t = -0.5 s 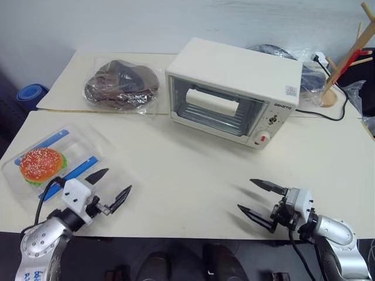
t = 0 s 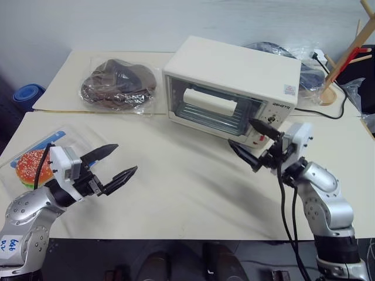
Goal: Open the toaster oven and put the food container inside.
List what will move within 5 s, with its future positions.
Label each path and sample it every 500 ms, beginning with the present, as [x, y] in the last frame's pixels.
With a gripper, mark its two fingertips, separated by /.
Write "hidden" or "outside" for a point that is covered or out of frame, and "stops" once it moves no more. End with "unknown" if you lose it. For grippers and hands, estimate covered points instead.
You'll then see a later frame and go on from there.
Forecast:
toaster oven glass door: [213, 109] [209, 117] [204, 125] [202, 135] [205, 149] [200, 152] stops
clear food container with blue clips and burger: [52, 162] [52, 162] [52, 162] [52, 162] [52, 162] [52, 162] [52, 162] [52, 162] [59, 158] [68, 153] [189, 129]
left gripper: [118, 145]/[138, 166] [127, 125]/[140, 138] [135, 105]/[141, 110] [153, 101]/[154, 103] [170, 139]/[171, 141] [165, 151]/[167, 155] [18, 179]/[53, 179] [6, 172]/[9, 174] [21, 168]/[22, 170] [32, 162]/[33, 164] [148, 117]/[149, 119]
right gripper: [249, 120]/[228, 139] [238, 131]/[220, 154] [227, 142]/[212, 168] [226, 155]/[214, 183] [251, 174]/[239, 200] [257, 150]/[243, 178] [229, 145]/[221, 179] [221, 149]/[217, 186] [228, 148]/[219, 183] [234, 146]/[223, 179] [261, 163]/[246, 190]

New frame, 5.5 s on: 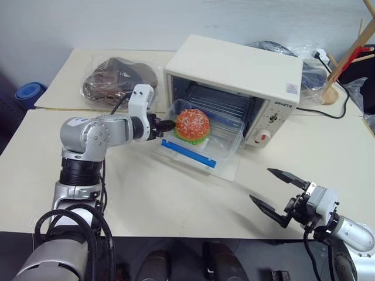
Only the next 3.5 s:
toaster oven glass door: [200, 152] [200, 152] [200, 152] [200, 152] [200, 152] [200, 145] [205, 124] [214, 108]
clear food container with blue clips and burger: [202, 135] [205, 138] [212, 121] [217, 111] [219, 108] [217, 108] stops
left gripper: [175, 122]/[175, 125] [139, 134]/[145, 142] [185, 138]/[185, 139] [185, 123]/[186, 125] [158, 131]/[161, 144] [134, 142]/[141, 169] [122, 135]/[136, 159] [110, 131]/[128, 152]
right gripper: [267, 169]/[249, 195] [234, 180]/[228, 196] [222, 149]/[221, 151] [220, 134]/[220, 136] [241, 148]/[241, 150] [245, 164]/[244, 165] [235, 141]/[233, 144] [242, 122]/[241, 125]

